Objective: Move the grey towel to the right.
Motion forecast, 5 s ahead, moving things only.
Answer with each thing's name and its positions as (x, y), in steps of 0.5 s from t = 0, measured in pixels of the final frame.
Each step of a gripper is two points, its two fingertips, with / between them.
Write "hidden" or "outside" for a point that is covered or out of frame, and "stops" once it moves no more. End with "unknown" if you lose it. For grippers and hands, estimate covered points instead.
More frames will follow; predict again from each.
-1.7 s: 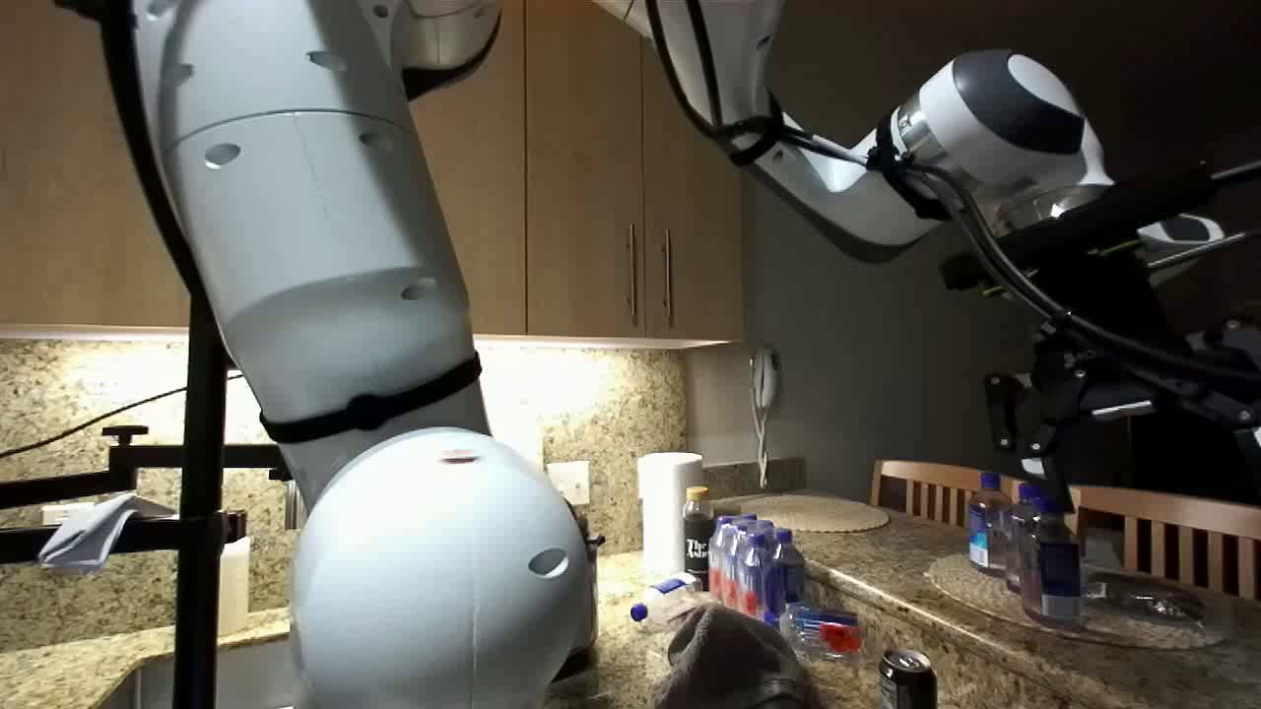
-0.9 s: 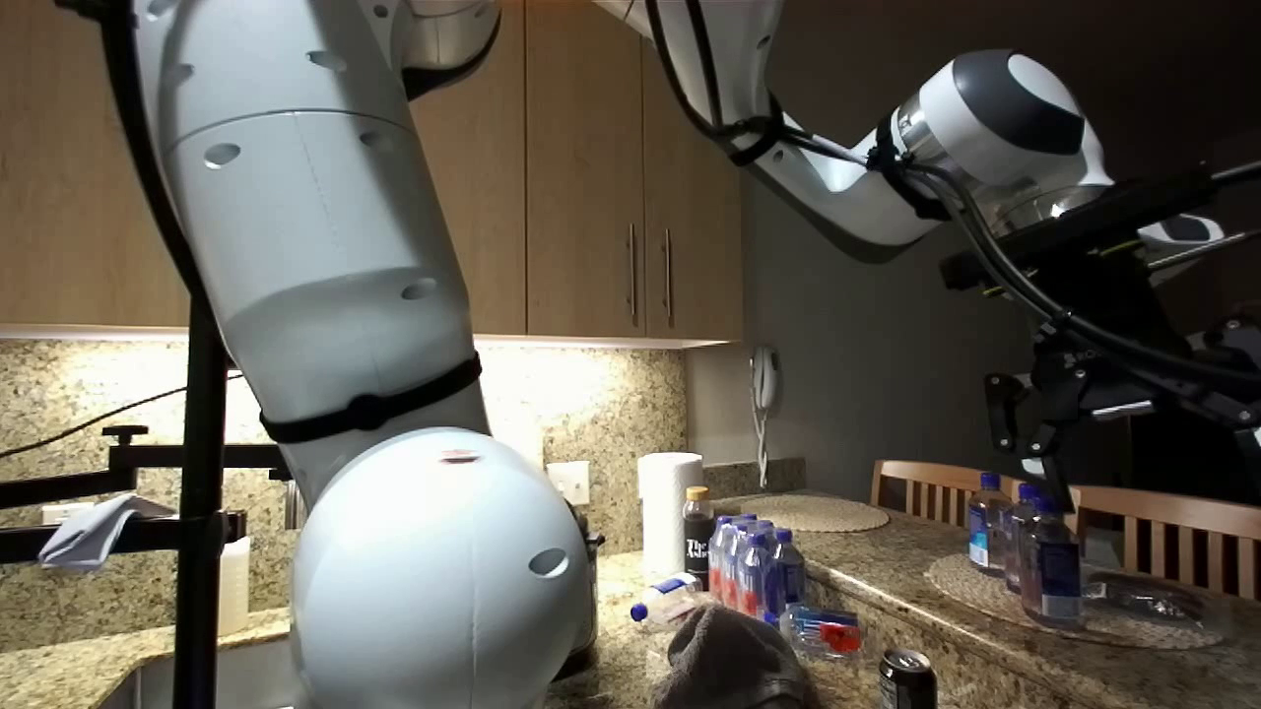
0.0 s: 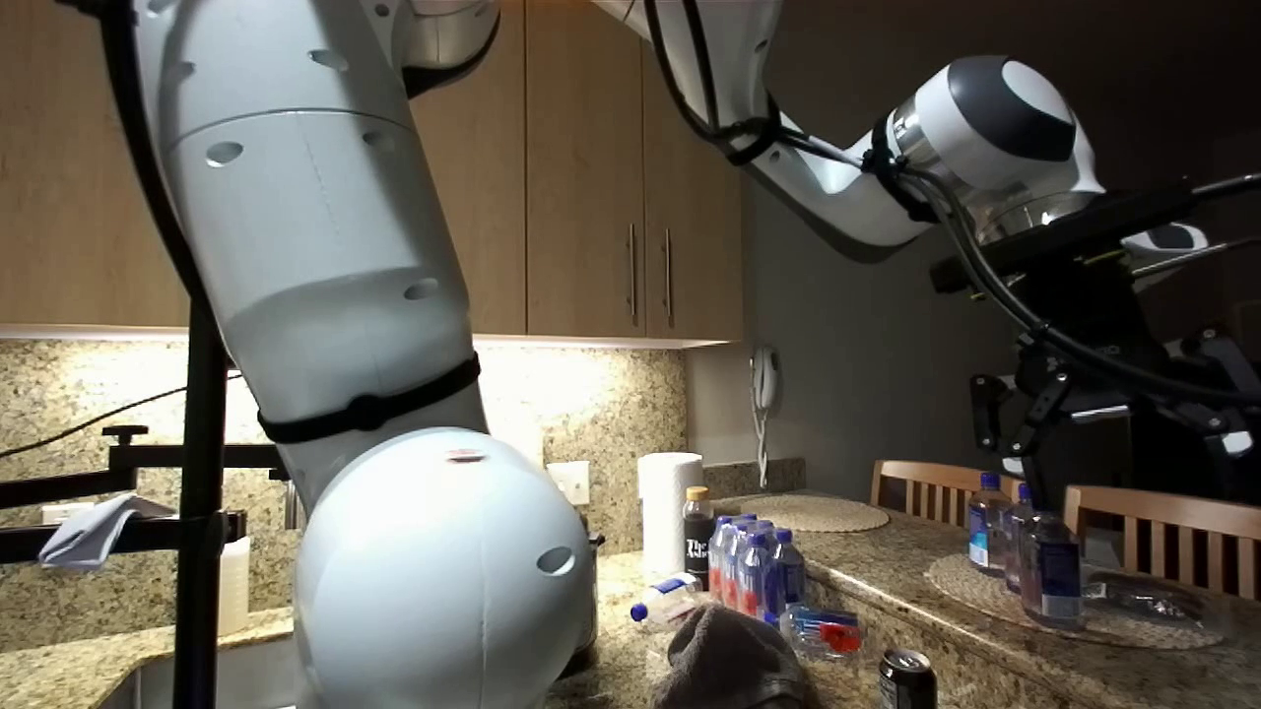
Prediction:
gripper: (1236, 500)/(1057, 511) (1087, 515)/(955, 504) (982, 527)/(880, 515) (883, 548)/(798, 537) (812, 572)/(733, 563) (811, 575)/(733, 566) (775, 581)/(707, 574) (746, 587)/(686, 578) (735, 593)/(680, 581) (733, 625)/(678, 613) (724, 661)/(686, 652)

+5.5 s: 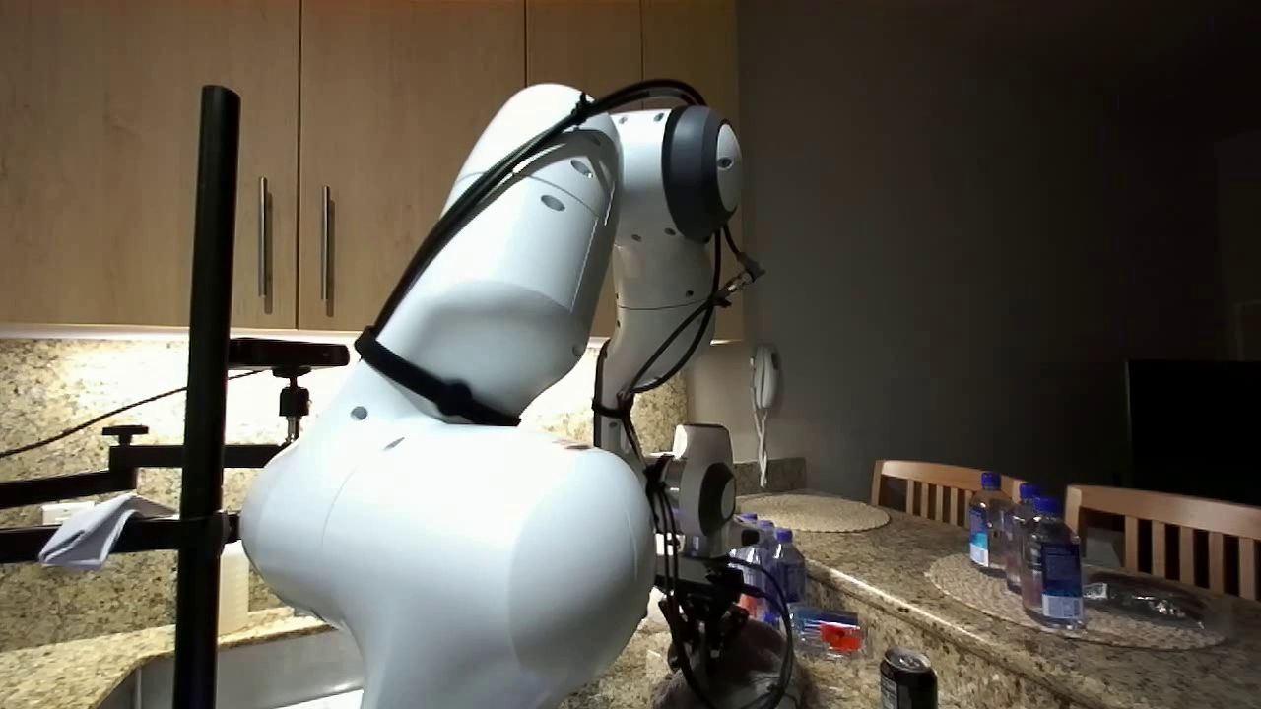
grey towel: (731, 672) (742, 655) (757, 628) (773, 599) (823, 580) (876, 573) (912, 595) (924, 624) (910, 646) (911, 638) (918, 622)
gripper: (709, 670)/(696, 666) (726, 633)/(720, 632) (760, 585)/(754, 585) (775, 552)/(769, 552) (824, 515)/(818, 515) (877, 514)/(871, 514) (912, 530)/(905, 530) (920, 556)/(913, 556) (902, 590)/(894, 589) (901, 580)/(894, 579) (914, 525)/(907, 525)

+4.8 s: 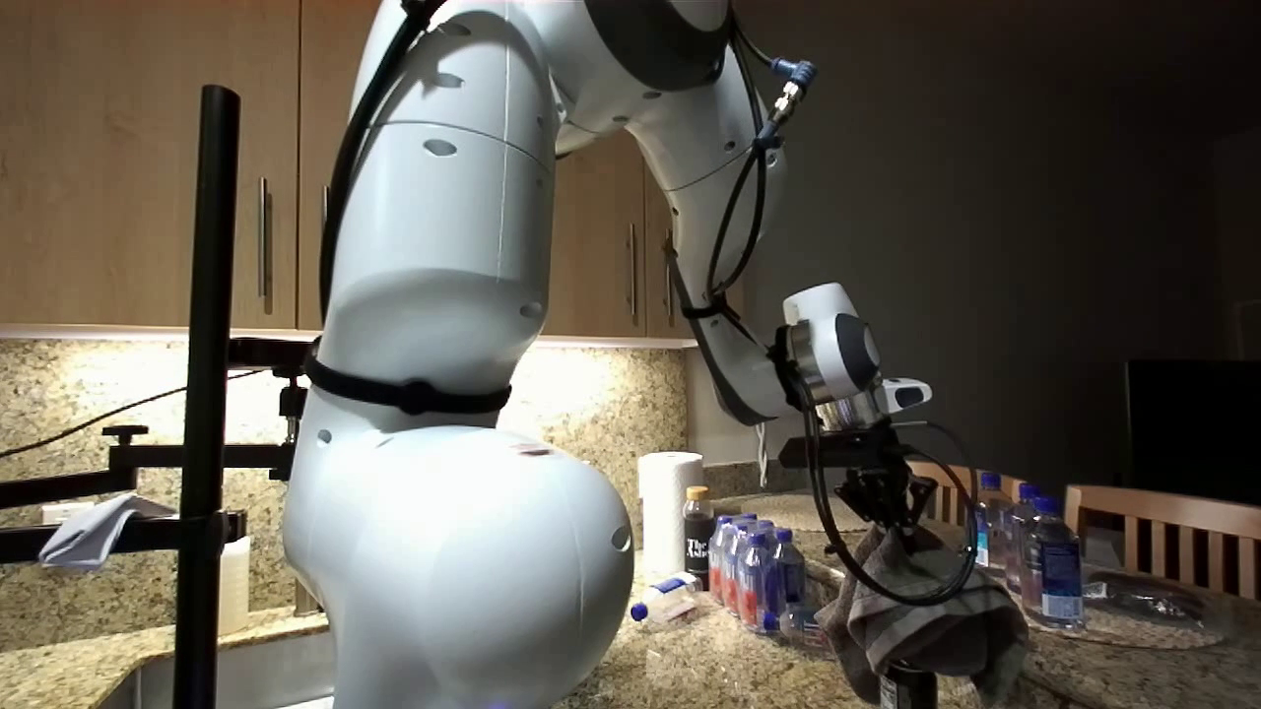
grey towel: (922, 614) (913, 634) (904, 654) (899, 669) stops
gripper: (910, 550)/(903, 550) (912, 532)/(906, 531) (894, 608)/(887, 606) (881, 631)/(875, 629) (874, 648)/(860, 641) (872, 681)/(831, 656) (873, 681)/(817, 646) (846, 650)/(793, 618) (811, 628)/(757, 600) (803, 600)/(744, 579) (839, 557)/(770, 545)

